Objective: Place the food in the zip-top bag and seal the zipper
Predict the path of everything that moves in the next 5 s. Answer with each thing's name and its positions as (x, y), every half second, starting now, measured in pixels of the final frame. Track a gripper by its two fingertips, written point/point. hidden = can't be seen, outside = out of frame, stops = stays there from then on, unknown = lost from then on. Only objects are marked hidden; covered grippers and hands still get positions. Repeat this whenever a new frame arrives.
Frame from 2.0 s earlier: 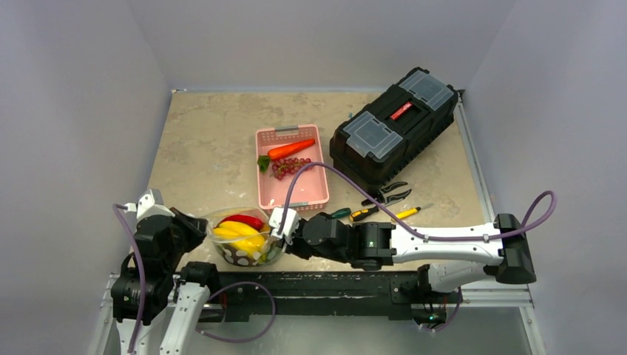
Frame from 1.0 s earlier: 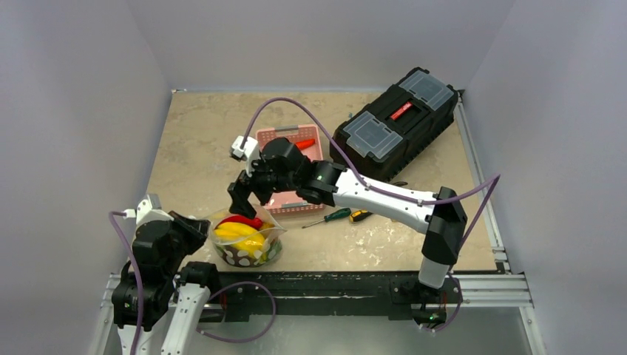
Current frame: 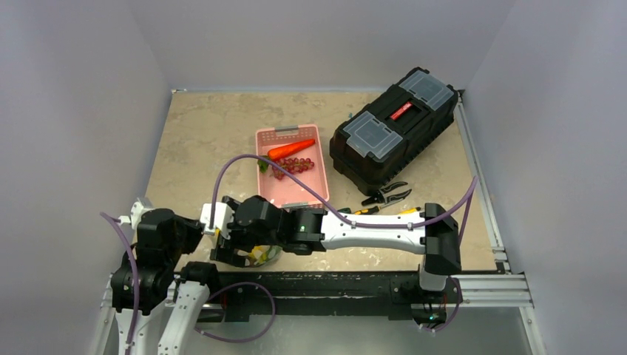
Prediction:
polka-dot zip-top bag with food: (247, 240) (246, 241) (252, 233) (265, 234) (269, 236) (270, 237) (287, 230) stops
robot's left gripper: (206, 222)/(206, 222) (201, 232)/(209, 217) (175, 230)/(201, 214) (212, 218)/(237, 217) (226, 204)/(250, 210) (236, 192)/(257, 201) (246, 186)/(265, 197) (261, 193)/(272, 203) (263, 200)/(263, 200) stops
robot's right gripper: (219, 252)/(225, 220) (229, 226)/(229, 226) (250, 211)/(250, 211) (268, 206)/(268, 206) (269, 213)/(269, 213) (272, 212)/(272, 212) (284, 209)/(284, 209) (285, 208)/(285, 208) (282, 210)/(287, 194) (277, 198)/(290, 173) (271, 203)/(281, 177)

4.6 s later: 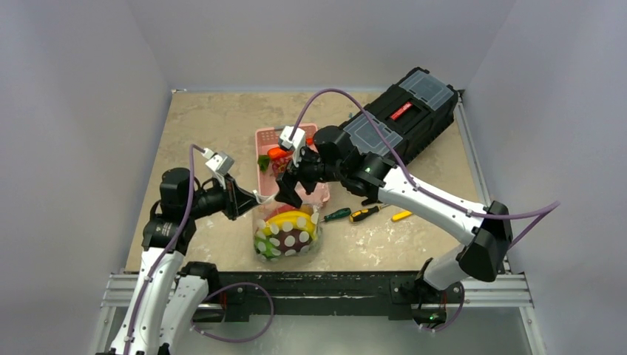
robot's left gripper: (261, 199)/(261, 199) (262, 200)/(262, 200) (261, 200)/(261, 200) (261, 201)/(261, 201) (261, 197)/(269, 209) (270, 201)/(274, 209) (271, 206)/(271, 206) stops
robot's right gripper: (276, 197)/(288, 172) (271, 204)/(280, 178) (277, 206)/(287, 176) (261, 208)/(266, 193) (277, 202)/(277, 202) (277, 206)/(277, 206) (275, 208)/(274, 199) (263, 198)/(263, 190) (263, 196)/(263, 188) (266, 195)/(266, 190) (267, 194)/(267, 194)

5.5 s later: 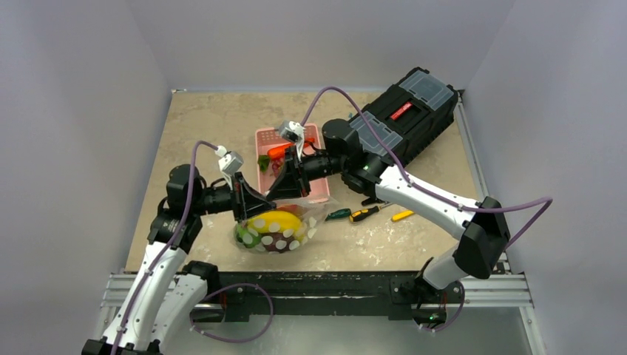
robot's left gripper: (276, 205)/(276, 205) (268, 200)/(268, 200) (266, 189)/(274, 204) (275, 195)/(280, 205) (271, 195)/(271, 195) (268, 195)/(268, 195) (264, 191)/(273, 208) (273, 205)/(273, 205) (272, 207)/(272, 207) (265, 197)/(275, 216) (267, 184)/(273, 195)
robot's right gripper: (267, 196)/(267, 196) (284, 197)/(284, 197) (280, 194)/(280, 194) (278, 195)/(278, 195) (272, 195)/(272, 195) (279, 195)/(279, 195) (276, 199)/(276, 198) (273, 201)/(273, 197) (279, 209)/(279, 207) stops

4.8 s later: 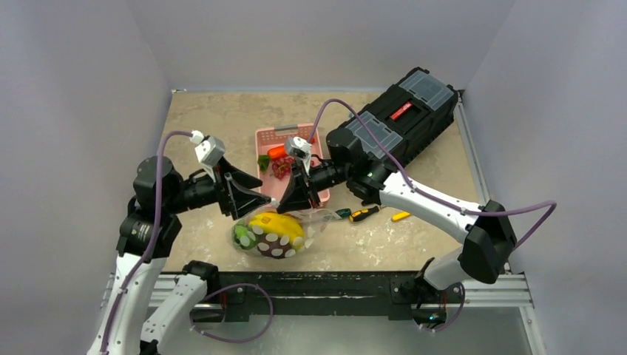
robot's left gripper: (263, 183)/(270, 196) (272, 193)/(276, 202) (274, 197)/(276, 203) (273, 196)/(277, 204) (272, 193)/(277, 203) (273, 198)/(274, 202) (274, 200)/(274, 200) (277, 202)/(277, 202) (270, 195)/(278, 210) (263, 196)/(271, 206) (271, 198)/(272, 199)

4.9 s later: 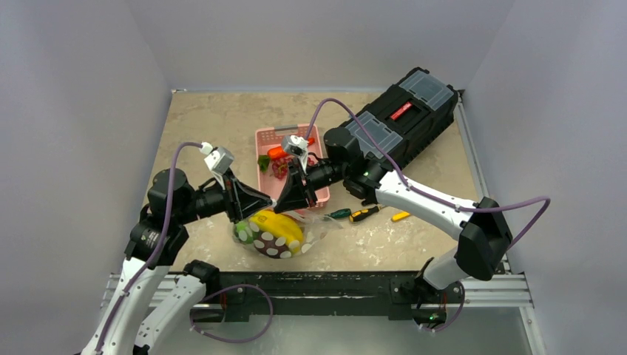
polka-dot zip-top bag with food: (277, 232) (277, 232) (275, 233) (273, 234) (273, 235) (272, 235) (271, 235) (270, 233) (285, 236) (287, 239) (288, 241)
robot's left gripper: (270, 198)/(271, 199) (271, 199)/(271, 199) (270, 202)/(270, 202) (268, 202)/(268, 202) (267, 202)/(267, 202) (267, 202)/(267, 202) (265, 203)/(265, 203) (245, 200)/(245, 200) (204, 190)/(204, 190) (256, 192)/(272, 212) (273, 208)/(279, 226)
robot's right gripper: (274, 210)/(274, 210) (274, 210)/(274, 210) (272, 211)/(269, 204) (268, 214)/(267, 212) (267, 213)/(267, 212) (267, 213)/(266, 211) (266, 211)/(265, 211) (273, 213)/(273, 213) (285, 218)/(285, 218) (283, 219)/(283, 219) (283, 223)/(283, 223)

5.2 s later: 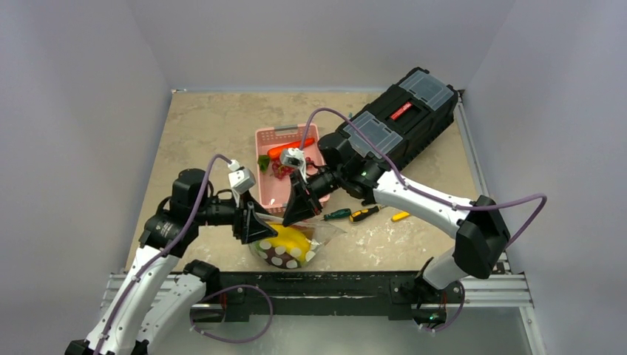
polka-dot zip-top bag with food: (288, 242) (282, 240) (276, 237) (271, 235) (262, 234) (249, 231) (242, 229) (232, 229) (228, 231) (224, 233) (221, 235)
robot's left gripper: (273, 219)/(278, 232) (274, 227)/(274, 227) (259, 216)/(259, 216) (249, 211)/(249, 211) (231, 207)/(231, 207) (210, 208)/(210, 208) (202, 208)/(202, 208) (196, 208)/(196, 208) (194, 208)/(194, 208) (194, 207)/(194, 207) (168, 212)/(194, 206)
robot's right gripper: (283, 223)/(283, 223) (282, 223)/(282, 223) (279, 218)/(279, 218) (289, 219)/(289, 219) (293, 222)/(293, 221) (294, 221)/(294, 221) (293, 221)/(293, 221) (295, 226)/(296, 217) (278, 228)/(281, 206) (235, 220)/(238, 208) (220, 218)/(220, 218)

